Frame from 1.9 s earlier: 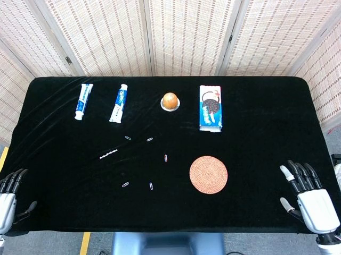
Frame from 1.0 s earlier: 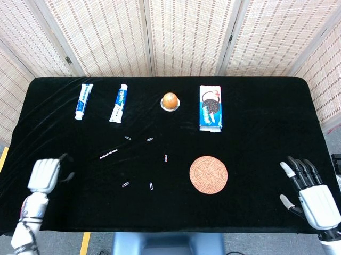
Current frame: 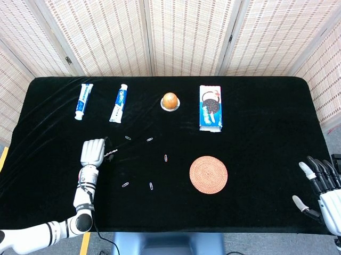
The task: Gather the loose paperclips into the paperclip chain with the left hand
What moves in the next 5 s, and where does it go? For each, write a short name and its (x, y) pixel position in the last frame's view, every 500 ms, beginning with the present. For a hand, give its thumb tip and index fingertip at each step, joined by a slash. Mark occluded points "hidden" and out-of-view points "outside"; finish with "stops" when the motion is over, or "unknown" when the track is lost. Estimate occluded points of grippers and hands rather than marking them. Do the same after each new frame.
silver paperclip chain: (109, 154) (109, 154) (109, 154) (109, 154) (109, 154) (108, 154) (107, 154) (100, 152) (96, 155) (110, 164) (131, 174)
left robot hand: (112, 156)/(110, 143) (119, 157)/(118, 146) (120, 156)/(119, 147) (118, 155)/(117, 148) (116, 154)/(115, 148) (115, 154)/(115, 149) (113, 154)/(112, 149) (106, 152)/(105, 147) (102, 154)/(101, 148) (116, 163)/(114, 156) (136, 173)/(135, 167)
right robot hand: (294, 197)/(300, 163) (299, 199)/(308, 166) (303, 202)/(315, 169) (302, 201)/(313, 168) (302, 200)/(312, 168) (302, 200)/(312, 167) (301, 200)/(312, 167) (300, 200)/(310, 166) (298, 199)/(307, 166) (299, 203)/(308, 170) (305, 208)/(318, 176)

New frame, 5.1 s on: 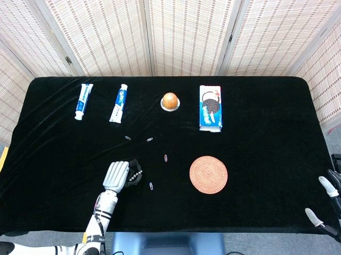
silver paperclip chain: (135, 176) (133, 179) (134, 179) (141, 178) (152, 181) (153, 180) (155, 166) (162, 157) (171, 159) (173, 157) (171, 155)
silver paperclip: (151, 186) (151, 186) (151, 186) (151, 186) (151, 185) (149, 182) (152, 168) (158, 159) (168, 160) (170, 159) (168, 156)
left robot hand: (141, 175)/(140, 169) (139, 178)/(138, 172) (139, 178)/(138, 172) (147, 177)/(146, 171) (158, 180)/(157, 174) (158, 179)/(158, 173) (161, 166)/(161, 159) (167, 157)/(167, 151) (177, 158)/(177, 152) (179, 157)/(180, 151) (177, 155)/(177, 148)
right robot hand: (306, 209)/(320, 177) (307, 210)/(321, 178) (308, 209)/(323, 178) (312, 209)/(330, 178) (330, 217)/(340, 186) (333, 220)/(340, 189) (332, 216)/(340, 185) (332, 213)/(340, 182) (339, 218)/(340, 187) outside (340, 217)/(340, 186)

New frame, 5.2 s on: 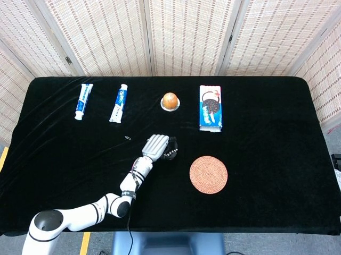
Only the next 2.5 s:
silver paperclip chain: (170, 154) (154, 155) (125, 161) (123, 163) (128, 165) (128, 165)
silver paperclip: (167, 155) (151, 156) (123, 164) (120, 165) (121, 167) (121, 167)
pinkish paperclip: (168, 155) (152, 156) (124, 162) (121, 164) (124, 167) (124, 167)
left robot hand: (175, 154)/(176, 147) (160, 154)/(160, 148) (131, 160)/(130, 154) (128, 162)/(128, 156) (120, 169)/(121, 137) (74, 183)/(69, 148)
right robot hand: (340, 217)/(340, 186) (334, 216)/(340, 185) (316, 209)/(334, 178) (316, 208)/(336, 176) (314, 207)/(332, 176) (305, 203)/(317, 171)

